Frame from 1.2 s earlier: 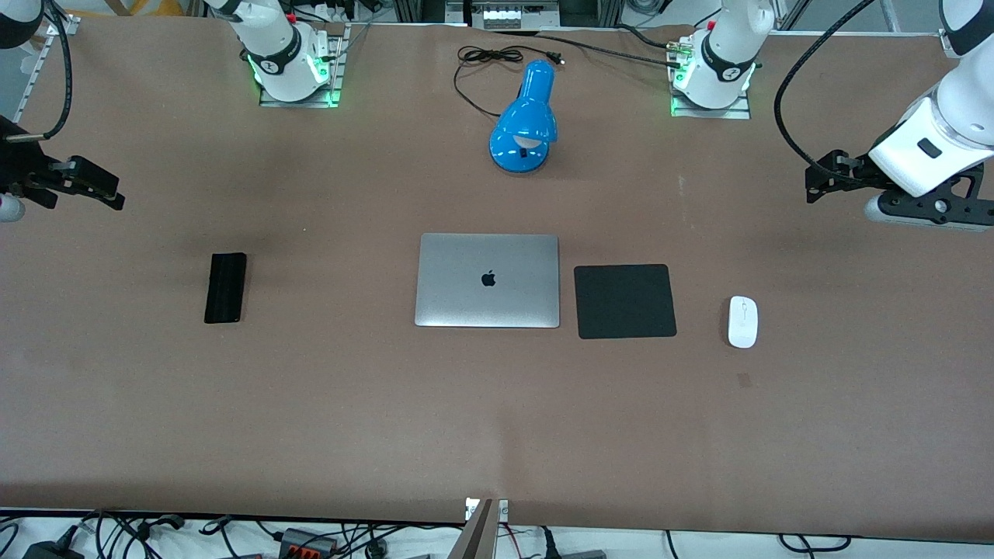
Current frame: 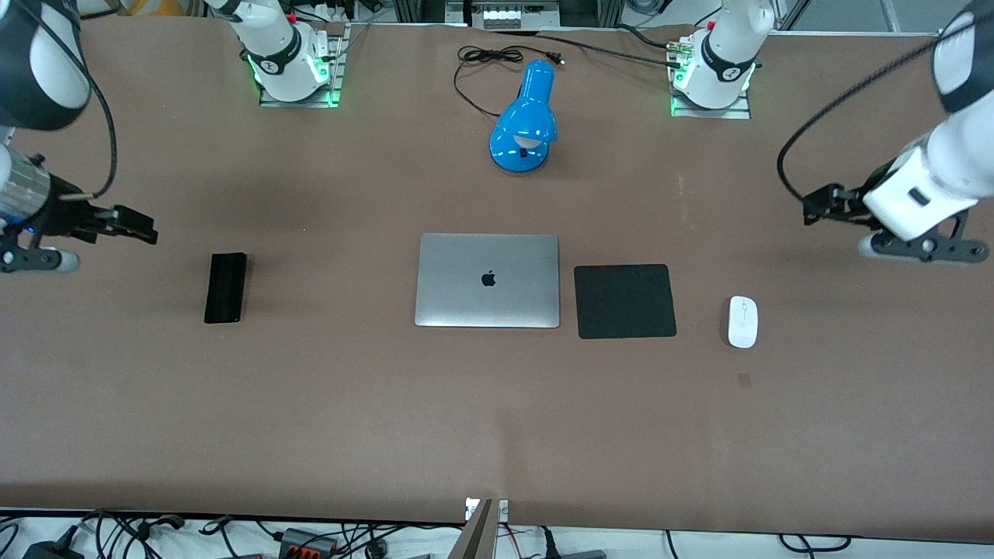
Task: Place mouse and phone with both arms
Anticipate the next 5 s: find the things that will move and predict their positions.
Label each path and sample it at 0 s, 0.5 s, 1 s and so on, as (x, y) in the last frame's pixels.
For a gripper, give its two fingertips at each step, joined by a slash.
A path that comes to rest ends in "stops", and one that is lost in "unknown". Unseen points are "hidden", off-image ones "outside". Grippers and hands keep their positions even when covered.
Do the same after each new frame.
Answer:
black phone: (225, 287) (225, 287) (225, 287) (225, 287) (225, 287) (234, 288) (277, 289) (319, 291) (349, 291) (360, 289) (371, 287)
white mouse: (742, 321) (742, 321) (742, 321) (742, 321) (742, 321) (735, 319) (701, 310) (667, 301) (645, 295) stops
robot's left gripper: (808, 219)/(868, 224) (748, 279)/(795, 284) (727, 318)/(768, 323) (725, 322)/(766, 329) (723, 319)/(763, 327) (728, 321)/(754, 326) (711, 313)/(737, 319) (647, 298)/(674, 304) (625, 291)/(651, 297) (622, 294)/(649, 300) (690, 305)/(734, 313)
robot's right gripper: (97, 237)/(152, 238) (150, 272)/(197, 274) (187, 282)/(228, 284) (206, 281)/(245, 283) (205, 283)/(244, 284) (209, 284)/(244, 285) (209, 287)/(241, 286) (278, 292)/(310, 289) (342, 284)/(373, 286) (349, 282)/(381, 285) (352, 282)/(386, 284)

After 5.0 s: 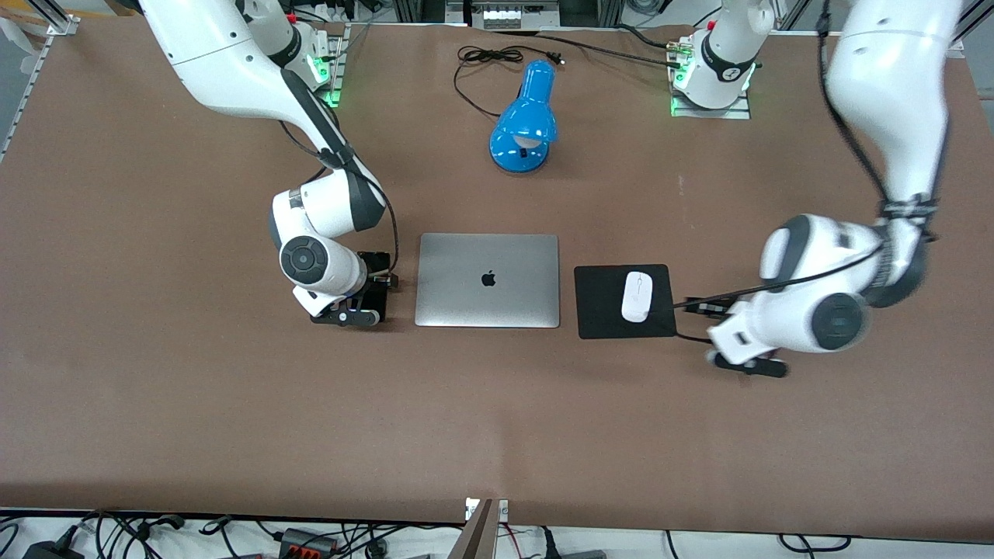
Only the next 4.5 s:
robot's left gripper: (690, 305)/(734, 313) (802, 288)/(854, 288) (839, 214)/(902, 212) (802, 193)/(865, 193) (812, 195)/(869, 193) stops
robot's right gripper: (352, 282)/(386, 284) (331, 294)/(374, 296) (212, 277)/(267, 282) (84, 279)/(142, 285) (43, 272)/(104, 275) (51, 248)/(114, 249) (58, 214)/(120, 215) stops

